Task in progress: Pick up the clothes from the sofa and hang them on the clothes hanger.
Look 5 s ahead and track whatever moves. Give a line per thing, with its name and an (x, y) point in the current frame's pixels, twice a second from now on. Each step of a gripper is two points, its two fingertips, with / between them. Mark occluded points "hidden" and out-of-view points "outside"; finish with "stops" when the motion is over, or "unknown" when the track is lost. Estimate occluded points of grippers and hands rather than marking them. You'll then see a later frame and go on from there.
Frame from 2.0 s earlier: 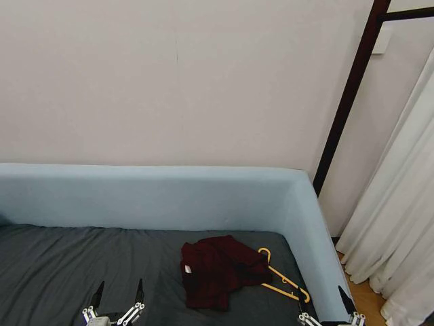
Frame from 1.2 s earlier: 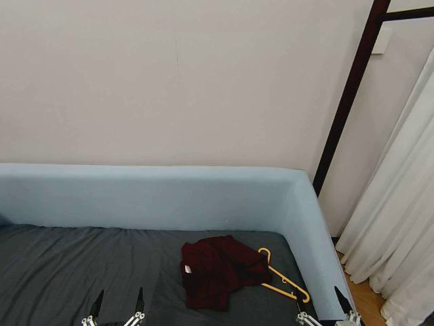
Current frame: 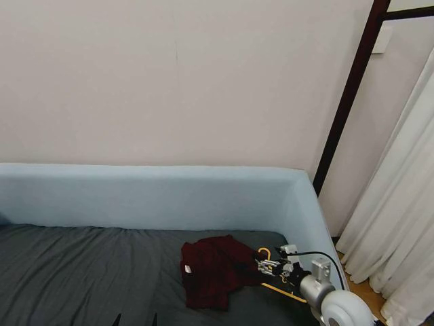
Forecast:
dark red shirt: (219, 270) (219, 270) (219, 270) (219, 270) (219, 270) (219, 270) (221, 254) (214, 213) (201, 163) (213, 225) (225, 287)
robot's left gripper: (121, 316)/(153, 315) (118, 323)/(151, 323) outside outside outside outside/(135, 325) (102, 324)/(137, 320) (108, 317)/(142, 314) (106, 311)/(139, 307) (102, 315)/(136, 311) (108, 315)/(141, 311)
robot's right gripper: (275, 249)/(254, 254) (243, 237)/(225, 243) (233, 232)/(216, 238) (226, 238)/(210, 242) (221, 244)/(211, 246) (218, 247)/(218, 247) (220, 229)/(220, 229) (221, 172)/(221, 172) (204, 118)/(204, 118) (208, 191)/(208, 191) (235, 295)/(223, 303)

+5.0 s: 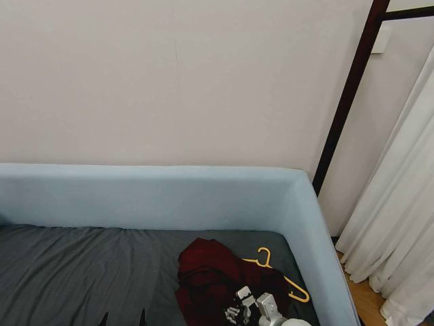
dark red shirt: (225, 287) (225, 287) (225, 287) (225, 287) (224, 286) (207, 268) (186, 247) (164, 226) (181, 236) (207, 254) (222, 264)
robot's left gripper: (108, 315)/(141, 311) (109, 317)/(142, 313) (108, 325)/(142, 321) (100, 321)/(134, 315) (99, 322)/(133, 316) (101, 322)/(135, 316) (102, 320)/(136, 314) (101, 319)/(135, 313) (105, 317)/(138, 312) (106, 324)/(140, 318) (115, 323)/(148, 319)
robot's right gripper: (235, 295)/(223, 303) (239, 257)/(219, 269) (217, 261)/(199, 275) (205, 262)/(193, 273) (200, 261)/(196, 265) (195, 246)/(195, 246) (169, 198)/(169, 198) (153, 124)/(153, 124) (170, 94)/(170, 94) (222, 222)/(222, 222) (274, 254)/(274, 254)

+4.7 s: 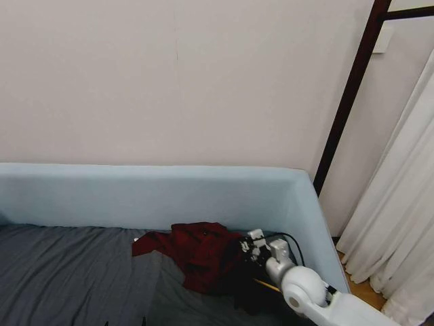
dark red shirt: (217, 261) (226, 265) (229, 267) (229, 267) stops
robot's left gripper: (108, 324)/(141, 319) (115, 323)/(148, 319) (113, 323)/(147, 320) (112, 318)/(145, 315) (113, 319)/(146, 316) (112, 323)/(145, 319) (113, 322)/(145, 318) (110, 324)/(143, 320) (112, 320)/(144, 315) (118, 316)/(149, 312) (116, 318)/(147, 314)
robot's right gripper: (238, 236)/(238, 236) (288, 260)/(287, 260) (296, 280)/(295, 280) (299, 275)/(285, 280) (256, 262)/(236, 272) (228, 257)/(209, 268) (225, 263)/(211, 271) (218, 271)/(214, 274) (240, 257)/(240, 257) (272, 256)/(271, 256) (272, 243)/(260, 249)

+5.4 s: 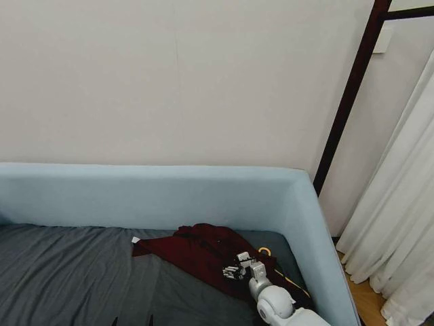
dark red shirt: (232, 269) (232, 269) (232, 269) (231, 268) (231, 268) (233, 266) (234, 263) stops
robot's left gripper: (118, 319)/(150, 316) (115, 320)/(147, 316) (113, 316)/(145, 312) (113, 316)/(145, 312) (122, 301)/(153, 299) (151, 272)/(177, 277) (174, 254)/(197, 262) (187, 243)/(208, 252) (196, 240)/(215, 251) (201, 240)/(211, 245) (205, 239)/(205, 239)
robot's right gripper: (245, 255)/(226, 263) (242, 260)/(226, 264) (235, 267)/(230, 268) (237, 260)/(237, 260) (246, 243)/(246, 243) (255, 226)/(255, 226) (254, 216)/(254, 216) (260, 208)/(260, 208) (262, 208)/(262, 208) (263, 209)/(263, 209) (263, 212)/(262, 212)

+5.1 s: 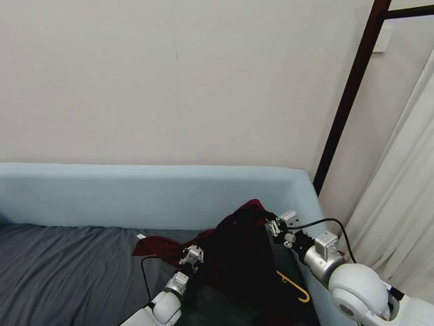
dark red shirt: (235, 261) (230, 247) (225, 232) (224, 218) (222, 213) (218, 244) (212, 274) (211, 278) (211, 280) stops
robot's left gripper: (202, 237)/(202, 237) (179, 212)/(179, 212) (169, 170)/(169, 170) (148, 134)/(148, 134) (157, 125)/(157, 125) (154, 146)/(154, 146) (162, 213)/(162, 213) (161, 223)/(161, 223) (164, 230)/(164, 230) (172, 229)/(172, 229) (174, 232)/(174, 232)
robot's right gripper: (263, 212)/(263, 212) (269, 199)/(269, 199) (275, 168)/(275, 168) (285, 125)/(284, 125) (293, 131)/(292, 131) (286, 156)/(286, 156) (256, 219)/(256, 219) (242, 227)/(241, 227) (247, 231)/(246, 231) (254, 235)/(247, 236) (281, 232)/(264, 235)

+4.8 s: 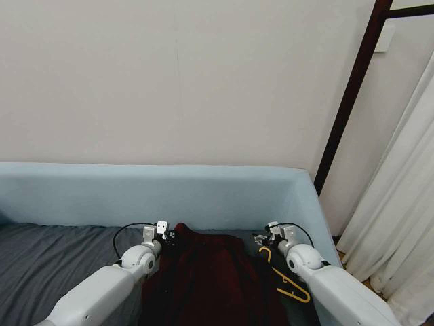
yellow plastic hanger: (262, 274) (262, 274) (262, 274) (262, 274) (262, 274) (265, 272) (272, 257) (275, 234) (271, 219) (250, 232) (227, 251)
robot's left gripper: (174, 230)/(174, 230) (171, 233)/(172, 233) (172, 233)/(172, 233) (173, 233)/(173, 233) (173, 232)/(173, 232) (174, 232)/(174, 232) (170, 230)/(170, 230) (170, 227)/(170, 227) (175, 222)/(175, 222) (168, 217)/(168, 217) (169, 218)/(169, 218)
robot's right gripper: (267, 231)/(254, 234) (293, 243)/(274, 248) (298, 261)/(281, 270) (293, 267)/(279, 279) (283, 270)/(276, 275) (282, 272)/(282, 273) (290, 260)/(289, 261) (292, 237)/(291, 238) (292, 221)/(292, 222) (278, 234)/(277, 234) (256, 251)/(255, 252)

